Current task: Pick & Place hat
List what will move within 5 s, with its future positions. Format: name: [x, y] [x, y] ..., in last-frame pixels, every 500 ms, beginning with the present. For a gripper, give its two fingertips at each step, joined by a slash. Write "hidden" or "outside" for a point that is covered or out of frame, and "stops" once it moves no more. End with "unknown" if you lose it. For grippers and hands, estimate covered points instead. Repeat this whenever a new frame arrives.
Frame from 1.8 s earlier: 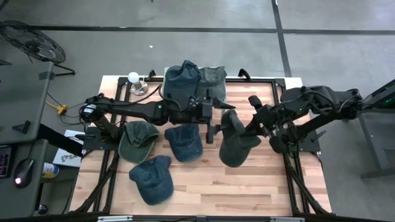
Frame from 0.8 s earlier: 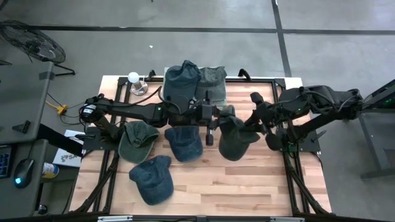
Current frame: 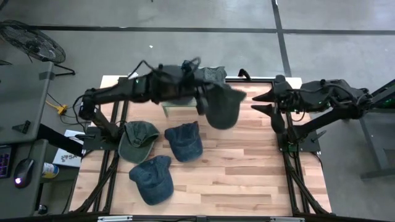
dark green baseball cap: [223, 106] [216, 88] [212, 81] [211, 81] [211, 80] stops
robot's left gripper: [217, 82]/[218, 83] [211, 65]/[211, 66] [211, 63]/[212, 63] [213, 63]/[213, 63] [216, 61]/[217, 62] [217, 55]/[217, 55] [212, 56]/[213, 57] [212, 60]/[213, 60] [211, 64]/[212, 64] [211, 64]/[216, 66] [214, 59]/[220, 62]
robot's right gripper: [251, 107]/[252, 100] [253, 103]/[255, 97] [253, 102]/[255, 96] [253, 99]/[256, 93] [240, 106]/[243, 100] [240, 101]/[243, 95] [240, 95]/[244, 90] [234, 86]/[238, 81] [221, 85]/[225, 79] [228, 82]/[231, 77] [245, 82]/[248, 77]

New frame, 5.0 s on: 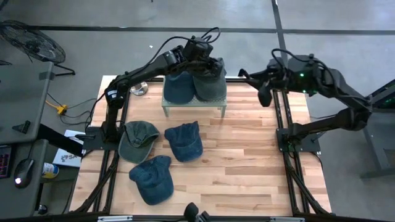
robot's left gripper: [214, 59]/[220, 62] [214, 54]/[220, 58] [210, 49]/[216, 53] [208, 50]/[216, 56] [205, 51]/[216, 60] [198, 47]/[210, 56] [182, 78]/[191, 90] [179, 105]/[187, 119] [192, 123]/[198, 137] [186, 129]/[198, 138] [184, 141]/[196, 149]
robot's right gripper: [245, 82]/[248, 77] [248, 89]/[250, 84] [249, 94]/[251, 88] [249, 96]/[250, 90] [250, 97]/[251, 91] [250, 98]/[251, 92] [252, 99]/[253, 93] [253, 101]/[255, 96] [253, 104]/[255, 99] [254, 112]/[255, 107] [255, 116]/[255, 110]

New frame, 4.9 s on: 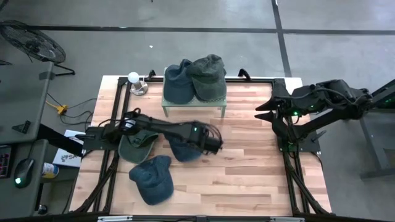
blue baseball cap: [185, 142] [185, 142] [185, 142] [185, 142] [185, 142] [185, 142] [184, 142] [184, 143] [183, 144] [183, 150] [182, 157]
robot's left gripper: [184, 136]/[196, 143] [198, 149]/[209, 160] [218, 147]/[222, 161] [230, 158]/[230, 171] [246, 158]/[246, 169] [215, 132]/[227, 136] [183, 136]/[196, 134] [180, 130]/[194, 129] [182, 135]/[195, 135] [185, 142]/[195, 143] [191, 149]/[191, 149]
robot's right gripper: [255, 117]/[255, 111] [255, 116]/[255, 110] [254, 112]/[255, 106] [250, 112]/[252, 107] [254, 121]/[256, 115] [266, 126]/[267, 120] [269, 124]/[269, 117] [267, 124]/[268, 118] stops

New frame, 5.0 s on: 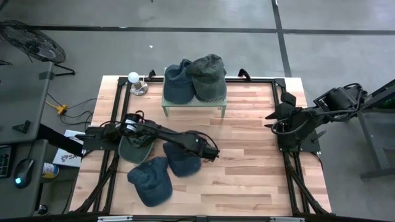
blue baseball cap: [182, 157] [185, 155] [187, 154] [206, 128] [209, 97] [185, 76] [178, 74] [178, 76] [178, 79] [180, 81] [181, 82]
robot's left gripper: [191, 149]/[191, 149] [196, 143]/[196, 143] [197, 141]/[197, 141] [214, 118]/[214, 118] [221, 87]/[221, 87] [188, 61]/[188, 61] [182, 64]/[182, 64] [186, 68]/[186, 68] [188, 73]/[188, 73] [190, 77]/[190, 77] [188, 76]/[193, 79]
robot's right gripper: [265, 126]/[265, 119] [266, 126]/[266, 120] [269, 124]/[269, 118] [271, 123]/[271, 116] [269, 117]/[270, 111] [268, 114]/[269, 108] [265, 111]/[268, 106] [262, 112]/[265, 107] stops

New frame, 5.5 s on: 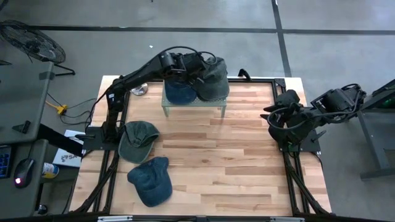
green baseball cap: [138, 141] [138, 141] [138, 141] [138, 141] [138, 141] [138, 141] [138, 141] [138, 141] [140, 141] [167, 144] [212, 142]
robot's left gripper: [183, 73]/[191, 78] [190, 78]/[197, 84] [201, 109]/[209, 117] [187, 140]/[196, 145] [171, 145]/[180, 148] [158, 136]/[166, 140] [154, 133]/[161, 138] [150, 139]/[155, 144] [153, 144]/[153, 144] [177, 147]/[177, 148] [207, 152]/[207, 152]
robot's right gripper: [261, 115]/[263, 110] [262, 119]/[265, 113] [264, 126]/[265, 119] [264, 125]/[265, 119] [263, 126]/[264, 119] [262, 127]/[264, 119] [259, 130]/[261, 121] [259, 130]/[261, 121] [259, 130]/[261, 121] [259, 131]/[261, 122] [258, 136]/[259, 126]

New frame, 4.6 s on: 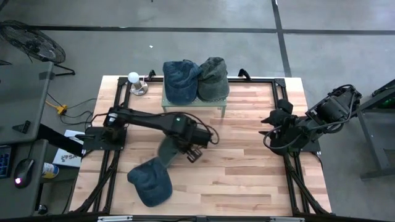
green baseball cap: [174, 145] [221, 142] [238, 130] [239, 115] [239, 99] [246, 91] [249, 90] [249, 93] [247, 94] [247, 92] [249, 88]
robot's left gripper: [183, 148]/[183, 148] [214, 150]/[214, 150] [226, 148]/[226, 148] [226, 130]/[226, 131] [227, 120]/[228, 120] [231, 115]/[231, 115] [233, 114]/[234, 114] [235, 117]/[235, 118] [236, 116]/[236, 117] [237, 116]/[237, 117] [241, 106]/[241, 107]
robot's right gripper: [259, 132]/[261, 123] [257, 138]/[257, 128] [254, 136]/[255, 126] [252, 127]/[254, 118] [252, 114]/[255, 104] [258, 105]/[263, 89] [251, 105]/[256, 88] [249, 105]/[252, 92] [250, 101]/[251, 98] [256, 99]/[256, 98] [268, 108]/[267, 95]

